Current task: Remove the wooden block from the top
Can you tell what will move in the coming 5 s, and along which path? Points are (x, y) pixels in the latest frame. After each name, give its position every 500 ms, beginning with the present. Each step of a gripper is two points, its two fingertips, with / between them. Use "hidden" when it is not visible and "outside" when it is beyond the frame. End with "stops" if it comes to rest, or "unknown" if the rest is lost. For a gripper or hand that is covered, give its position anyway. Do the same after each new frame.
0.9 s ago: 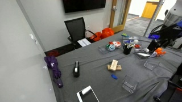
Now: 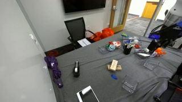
gripper: (162, 46)/(150, 52) (161, 50)/(147, 53) (145, 54)/(131, 54) (132, 52)/(120, 50) (132, 53)/(120, 51) (126, 58)/(116, 55) (119, 63)/(110, 60) (115, 65)/(107, 62) (116, 65)/(108, 62) (116, 65)/(108, 62) (118, 66)/(110, 63)

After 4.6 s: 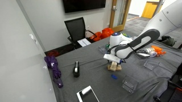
light wooden block: (114, 65) (114, 65) (114, 65) (113, 63) (113, 62) (113, 61) (113, 60) (114, 59) (115, 59) (115, 61) (115, 62)
gripper: (117, 65)/(109, 62) (118, 66)/(110, 63) (118, 67)/(111, 65) (116, 66)/(111, 65) (114, 64)/(110, 62) (116, 63)/(113, 60) (117, 63)/(114, 59) (115, 61)/(114, 57) (115, 61)/(114, 57) (116, 63)/(114, 59) (115, 64)/(114, 60)

